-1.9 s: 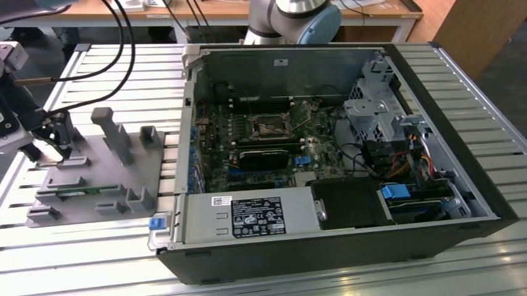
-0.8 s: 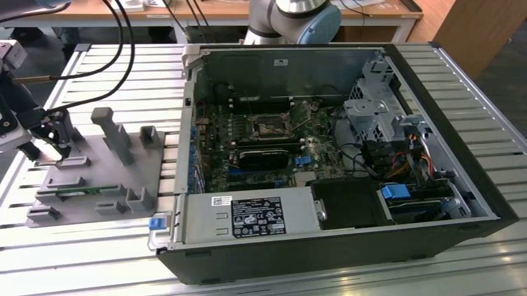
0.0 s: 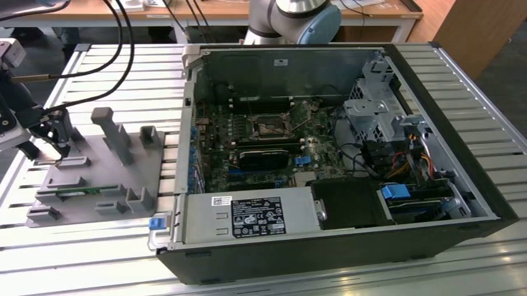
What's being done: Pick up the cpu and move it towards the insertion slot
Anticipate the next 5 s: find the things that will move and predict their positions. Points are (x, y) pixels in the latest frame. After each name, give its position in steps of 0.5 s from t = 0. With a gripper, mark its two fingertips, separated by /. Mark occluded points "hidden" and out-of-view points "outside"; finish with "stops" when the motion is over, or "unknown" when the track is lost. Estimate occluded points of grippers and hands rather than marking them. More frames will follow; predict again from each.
silver square CPU: (48, 152) (47, 152) (47, 152) (46, 151) (45, 150) (44, 150) (43, 148) (41, 147) (40, 145) (38, 143) (35, 141)
gripper: (64, 153)/(37, 155) (63, 152)/(36, 154) (63, 152)/(36, 154) (62, 152)/(35, 154) (62, 151)/(34, 153) (61, 150)/(34, 152) (60, 149)/(32, 151) (59, 147)/(31, 149) (57, 145)/(29, 147) (55, 143)/(26, 145) (53, 141)/(24, 143)

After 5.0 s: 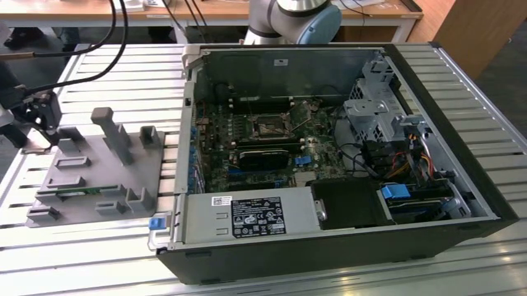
silver square CPU: (35, 141) (33, 139) (31, 136) (29, 134) (26, 132) (24, 129) (22, 128) (24, 127) (28, 127) stops
gripper: (53, 141)/(24, 143) (51, 138)/(22, 140) (48, 136)/(19, 138) (46, 133)/(16, 135) (44, 131)/(14, 133) (42, 128)/(11, 130) (41, 127)/(10, 129) (43, 127)/(12, 129) (46, 127)/(16, 129) stops

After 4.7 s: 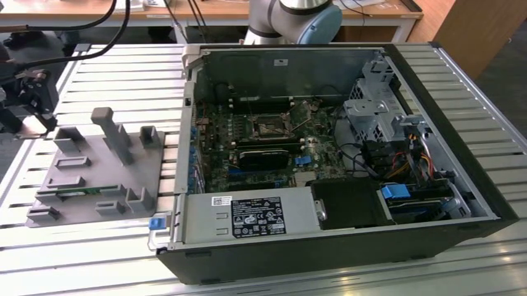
silver square CPU: (31, 127) (29, 123) (26, 120) (24, 116) (23, 114) (23, 113) (24, 112) (24, 111) (25, 109) (27, 108) (29, 107)
gripper: (50, 126)/(19, 128) (47, 123)/(16, 125) (43, 118)/(11, 120) (41, 116)/(9, 118) (43, 115)/(11, 117) (44, 114)/(12, 116) (45, 113)/(13, 115) (43, 110)/(10, 112) (44, 109)/(11, 111) (46, 108)/(13, 110) (48, 107)/(15, 109)

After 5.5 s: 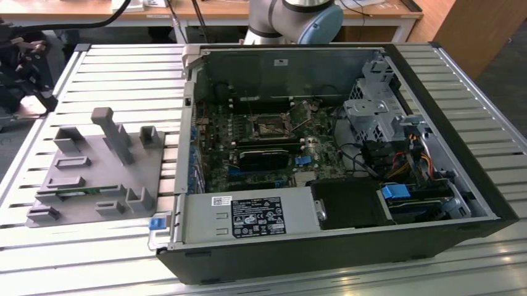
silver square CPU: (30, 107) (31, 105) (31, 102) (29, 98) (27, 94) (24, 89) (21, 84) (21, 80) (20, 75) (20, 71) (19, 67)
gripper: (49, 106)/(16, 108) (48, 104)/(15, 106) (50, 103)/(17, 104) (49, 99)/(15, 101) (45, 93)/(10, 94) (40, 86)/(5, 88) (42, 83)/(6, 85) (45, 81)/(9, 83) (47, 79)/(11, 80) (44, 73)/(7, 74) (40, 66)/(2, 67)

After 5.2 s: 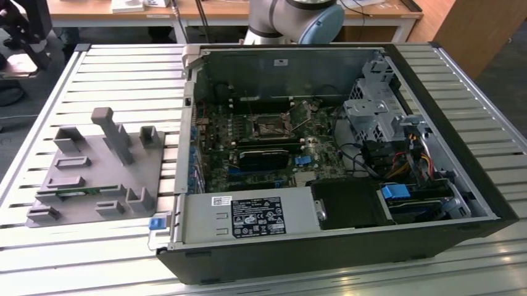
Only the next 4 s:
silver square CPU: (19, 65) (23, 63) (27, 61) (32, 59) (38, 58) (45, 58) (52, 58) (58, 58) (63, 58)
gripper: (41, 65)/(3, 66) (44, 62)/(6, 63) (48, 60)/(10, 61) (52, 59)/(14, 60) (59, 58)/(20, 59) (66, 58)/(29, 59) (73, 58)/(35, 60) (79, 58)/(42, 59) (86, 58)/(49, 59)

